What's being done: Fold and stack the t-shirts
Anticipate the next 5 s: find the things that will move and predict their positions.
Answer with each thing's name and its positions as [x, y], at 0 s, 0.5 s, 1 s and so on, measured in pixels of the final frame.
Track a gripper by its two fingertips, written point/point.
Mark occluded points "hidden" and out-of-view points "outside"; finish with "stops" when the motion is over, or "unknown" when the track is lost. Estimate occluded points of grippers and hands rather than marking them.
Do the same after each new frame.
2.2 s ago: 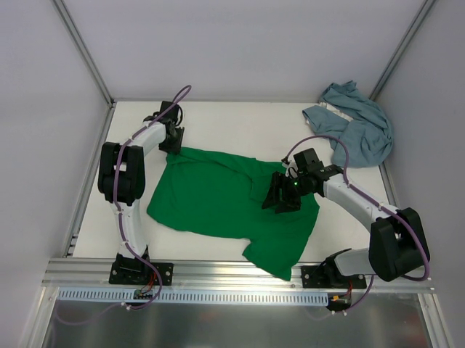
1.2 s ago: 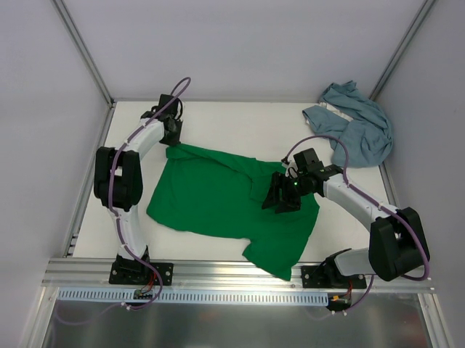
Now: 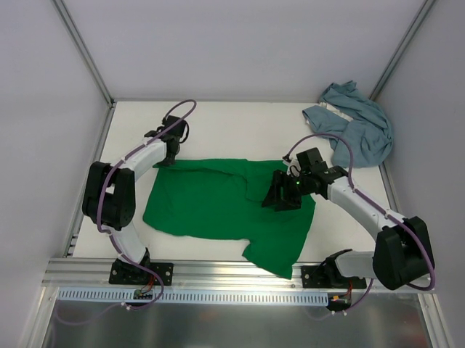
robot's left gripper: [158, 163]/[159, 163] [151, 175]/[165, 178] [147, 171]/[173, 167] [172, 160]/[197, 161] [173, 165]/[197, 168] [173, 167]/[198, 170] [175, 169]/[199, 171] [177, 169]/[201, 171] [179, 172]/[202, 175] [179, 175]/[201, 179] [179, 177]/[201, 181]
robot's right gripper: [263, 205]/[275, 209] [266, 207]/[278, 210] [273, 204]/[286, 208] [281, 198]/[293, 202] [286, 200]/[286, 200] [294, 183]/[294, 183] [290, 208]/[296, 210] [286, 196]/[300, 200] [252, 191]/[265, 192] [251, 192]/[264, 193] [255, 191]/[259, 191]

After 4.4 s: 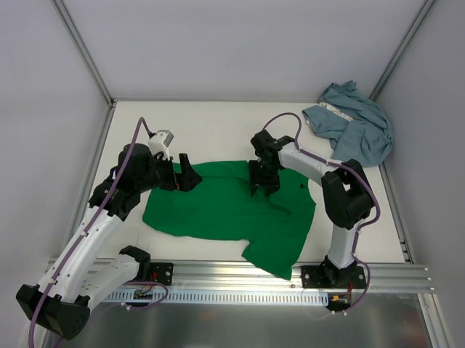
green t-shirt: [235, 210] [235, 210] [235, 210] [235, 210] [235, 210] [235, 210] [235, 210] [236, 204] [239, 185] [237, 173] [235, 162]
robot's left gripper: [179, 174]/[201, 178] [179, 177]/[201, 180] [179, 177]/[201, 181] [180, 177]/[202, 181] [180, 179]/[202, 183] [179, 196]/[202, 195] [172, 215]/[197, 211] [176, 212]/[200, 208] [182, 186]/[205, 181] [182, 163]/[203, 157] [163, 153]/[188, 150]
robot's right gripper: [253, 194]/[265, 195] [252, 190]/[261, 190] [257, 191]/[257, 191] [258, 193]/[258, 193] [241, 204]/[261, 204] [261, 208]/[284, 207] [267, 212]/[290, 213] [268, 205]/[290, 208] [266, 178]/[287, 185] [267, 155]/[286, 163] [275, 161]/[298, 168]

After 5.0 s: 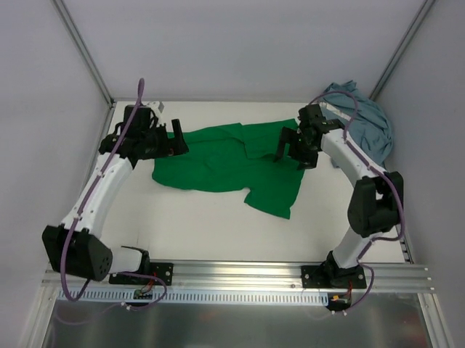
robot's left gripper: [163, 153]/[187, 150] [151, 174]/[176, 170] [150, 175]/[175, 171] [149, 177]/[174, 174] [139, 186]/[165, 180] [146, 186]/[165, 175] [156, 181]/[170, 170] [163, 175]/[164, 174] [148, 172]/[168, 160] [149, 188]/[168, 176] [150, 176]/[169, 166]
robot's right gripper: [275, 161]/[298, 168] [280, 203]/[301, 210] [278, 207]/[295, 212] [281, 215]/[281, 215] [285, 210]/[285, 210] [287, 206]/[287, 206] stops

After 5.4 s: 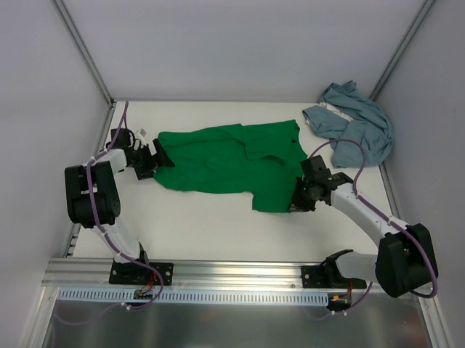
robot's left gripper: [157, 174]/[174, 164] [154, 174]/[172, 164] [154, 171]/[172, 161] [158, 180]/[175, 169] [158, 180]/[174, 167] [159, 154]/[172, 140] [152, 177]/[170, 163] [153, 183]/[170, 170] [151, 194]/[172, 183] [160, 195]/[175, 187] [165, 190]/[169, 188]

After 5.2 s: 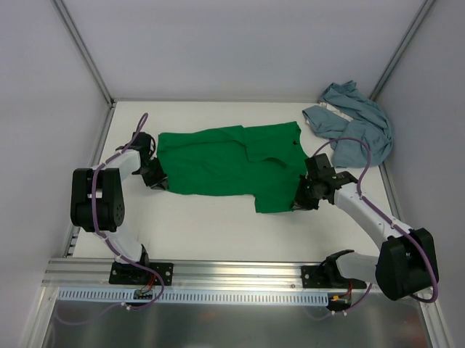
green t-shirt: [237, 163] [236, 162] [231, 158] [226, 157] [225, 157] [226, 158] [227, 159] [228, 159] [229, 158] [232, 155] [234, 151]
robot's left gripper: [165, 188]/[168, 187] [164, 180]/[166, 179] [163, 159]/[166, 158] [167, 147]/[170, 146] [160, 178]/[183, 170] [152, 189]/[175, 182] [155, 196]/[174, 190] [158, 193]/[169, 190] [165, 185]/[166, 185] [166, 168]/[166, 168] [169, 147]/[169, 147]
robot's right gripper: [292, 207]/[292, 207] [293, 206]/[293, 206] [291, 176]/[291, 176] [281, 147]/[281, 147] [281, 162]/[281, 162] [286, 168]/[286, 168] [288, 171]/[288, 171] [289, 172]/[289, 172] [289, 173]/[289, 173] [290, 173]/[290, 173] [290, 140]/[290, 140]

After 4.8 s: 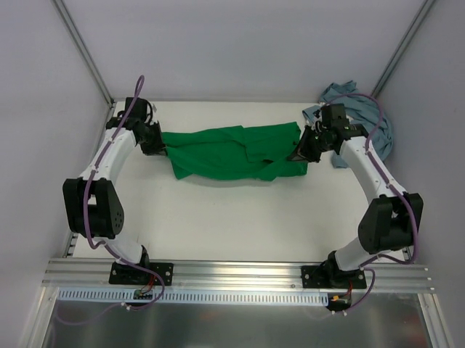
robot's left gripper: [166, 154]/[167, 153] [172, 148]/[173, 148] [159, 147]/[181, 140] [171, 160]/[188, 148] [180, 162]/[189, 147] [175, 160]/[185, 147] [173, 166]/[185, 153] [175, 171]/[186, 158] [179, 171]/[191, 158] [189, 163]/[189, 163] [185, 164]/[185, 164]
robot's right gripper: [290, 159]/[290, 159] [286, 135]/[286, 135] [278, 133]/[290, 146] [288, 132]/[301, 143] [290, 150]/[305, 161] [290, 153]/[305, 163] [290, 155]/[305, 166] stops

